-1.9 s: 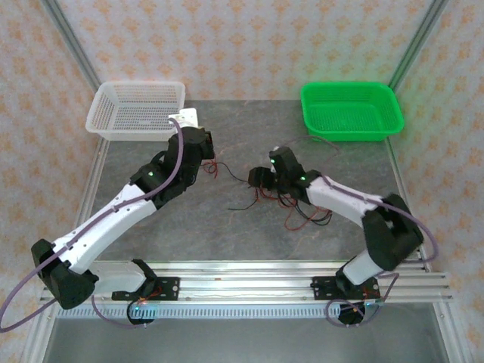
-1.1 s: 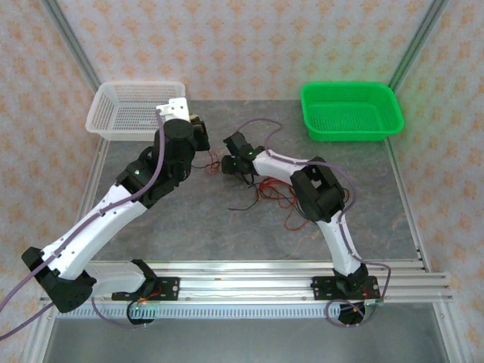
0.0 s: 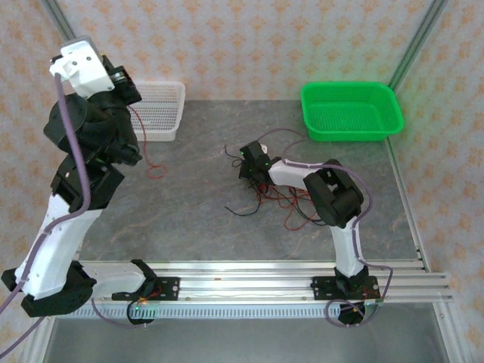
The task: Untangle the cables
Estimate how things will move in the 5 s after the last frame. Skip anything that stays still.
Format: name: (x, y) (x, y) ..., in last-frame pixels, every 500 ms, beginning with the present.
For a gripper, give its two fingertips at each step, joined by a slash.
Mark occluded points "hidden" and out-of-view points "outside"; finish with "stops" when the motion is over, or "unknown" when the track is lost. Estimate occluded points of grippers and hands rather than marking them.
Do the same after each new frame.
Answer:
red cable: (147, 148) (157, 126) (144, 105) (150, 111) (156, 115) (157, 114) (159, 112) stops
robot's left gripper: (93, 56)/(93, 56) (94, 20)/(94, 20) (92, 4)/(92, 4) (101, 30)/(101, 30) (130, 93)/(130, 93) (135, 98)/(148, 92) (130, 95)/(145, 87) (127, 90)/(144, 81) (162, 145)/(177, 138) (164, 162)/(179, 156) (166, 163)/(181, 157)
robot's right gripper: (249, 171)/(249, 171) (248, 174)/(266, 176) (259, 171)/(285, 175) (269, 181)/(295, 187) (275, 186)/(300, 193) (279, 188)/(305, 195) (281, 189)/(307, 197) (279, 194)/(302, 199) (273, 183)/(287, 183) (273, 178)/(284, 176) (279, 169)/(280, 169)

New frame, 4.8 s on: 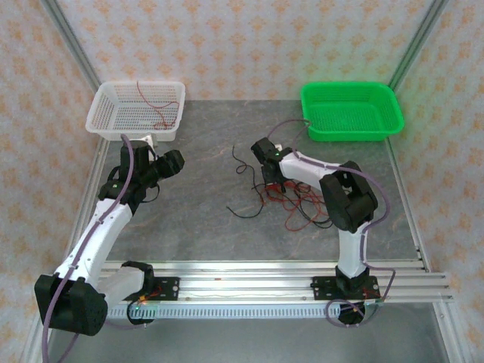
red cable: (286, 197) (289, 177) (291, 153) (288, 111) (264, 116) (251, 139) (248, 142) (247, 143) (253, 142) (255, 153) (250, 148)
robot's left gripper: (164, 163)/(179, 156) (178, 166)/(192, 161) (197, 171)/(211, 169) (207, 177)/(221, 176) (207, 156)/(223, 165) (228, 135)/(241, 149) (250, 130)/(262, 143) (254, 125)/(258, 129) (252, 119)/(269, 134) (250, 115)/(267, 129) (267, 127)/(267, 127)
robot's right gripper: (280, 175)/(280, 175) (281, 142)/(281, 142) (284, 106)/(284, 106) (294, 61)/(295, 61) (262, 78)/(262, 78) (246, 109)/(246, 108) (256, 102)/(256, 103) (255, 107)/(255, 107) (257, 109)/(258, 109) (260, 111)/(260, 112) (261, 114)/(261, 114)

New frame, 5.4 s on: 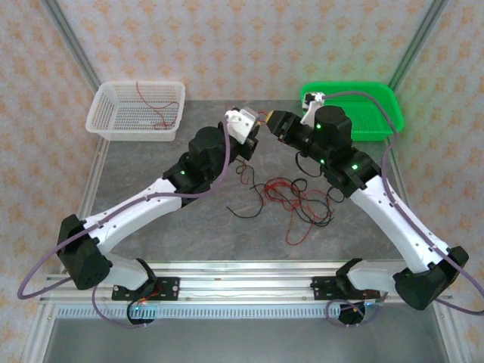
red cable: (247, 144) (207, 119) (175, 104) (150, 101) (148, 110) (143, 118) (136, 123) stops
black cable: (247, 185) (247, 185) (247, 185) (247, 185) (247, 185) (247, 185) (247, 185) (247, 185) (247, 185) (247, 181) (248, 173)
robot's left gripper: (256, 118)/(256, 118) (201, 89)/(201, 89) (149, 51)/(149, 51) (123, 51)/(123, 51) (128, 91)/(129, 91) (129, 106)/(138, 98) (118, 110)/(129, 103) (133, 103)/(147, 96) (128, 93)/(146, 85) (130, 131)/(148, 123) (143, 146)/(158, 139)
robot's right gripper: (269, 116)/(275, 119) (275, 125)/(294, 133) (274, 142)/(295, 148) (266, 155)/(288, 158) (259, 164)/(280, 167) (263, 162)/(284, 166) (268, 173)/(290, 178) (276, 183)/(296, 186) (252, 175)/(268, 174) (255, 176)/(256, 176) (250, 156)/(250, 156)

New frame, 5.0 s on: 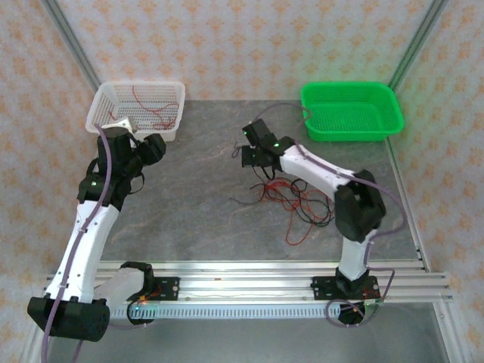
black cable: (248, 173) (256, 149) (256, 152) (256, 157) (260, 158) (268, 138) (284, 96) (294, 71) (288, 101) (280, 136) (272, 152)
robot's left gripper: (142, 146)/(158, 139) (169, 144)/(183, 140) (216, 144)/(228, 143) (230, 130)/(240, 127) (245, 113)/(252, 111) (224, 123)/(235, 124) (255, 169)/(267, 175) (280, 169)/(291, 177) (267, 156)/(281, 165) (228, 152)/(243, 164) (237, 129)/(243, 130)
robot's right gripper: (250, 157)/(250, 157) (255, 133)/(255, 133) (254, 140)/(254, 140) (253, 145)/(253, 145) (257, 151)/(257, 151) (270, 126)/(270, 126) (291, 77)/(291, 77) (305, 46)/(305, 46) (293, 82)/(293, 82) (286, 114)/(286, 114) (272, 134)/(272, 134)

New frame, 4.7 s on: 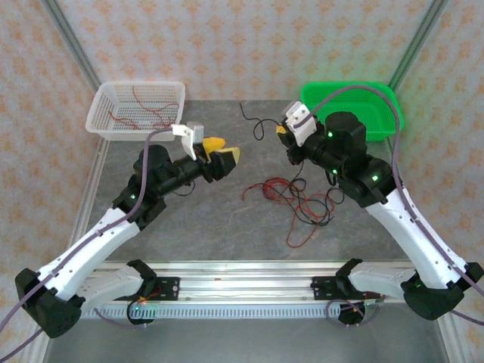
black cable: (278, 147) (268, 154) (264, 152) (262, 142) (273, 130) (302, 116) (332, 102) (343, 92) (342, 98) (341, 120) (342, 121)
robot's left gripper: (225, 141)/(238, 149) (242, 127)/(244, 126) (239, 117)/(239, 117) (228, 117)/(228, 117) (215, 134)/(215, 134) (204, 135)/(213, 139) (199, 142)/(209, 149) (197, 145)/(211, 151) (193, 142)/(209, 147) (190, 144)/(208, 144) (196, 158)/(214, 155)
robot's right gripper: (280, 127)/(280, 127) (268, 140)/(268, 140) (268, 144)/(268, 144) (274, 123)/(274, 123) (283, 102)/(283, 102) (324, 74)/(324, 74) (364, 69)/(364, 69) (363, 73)/(363, 74) (358, 83)/(358, 83) (356, 107)/(366, 112) (360, 99)/(373, 106)

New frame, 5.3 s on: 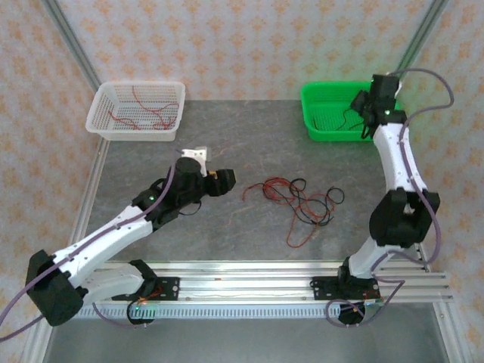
red cable: (302, 224) (302, 224) (302, 224) (302, 224) (300, 213) (299, 200) (296, 187) (292, 175) (285, 164) (274, 150) (265, 140)
robot's left gripper: (215, 173)/(232, 172) (235, 189)/(252, 188) (277, 221)/(295, 229) (288, 218)/(301, 224) (286, 218)/(286, 218) (290, 182)/(290, 182) (286, 174)/(286, 174) (275, 158)/(275, 158) (277, 156)/(277, 156) (266, 141)/(266, 141) (232, 106)/(232, 106)
robot's right gripper: (360, 101)/(375, 109) (329, 148)/(345, 154) (332, 150)/(348, 158) (334, 151)/(350, 159) (334, 151)/(350, 159) (323, 161)/(338, 168) (307, 182)/(318, 189) (311, 173)/(321, 178) (289, 175)/(299, 180) (291, 183)/(291, 183) (289, 192)/(298, 199)

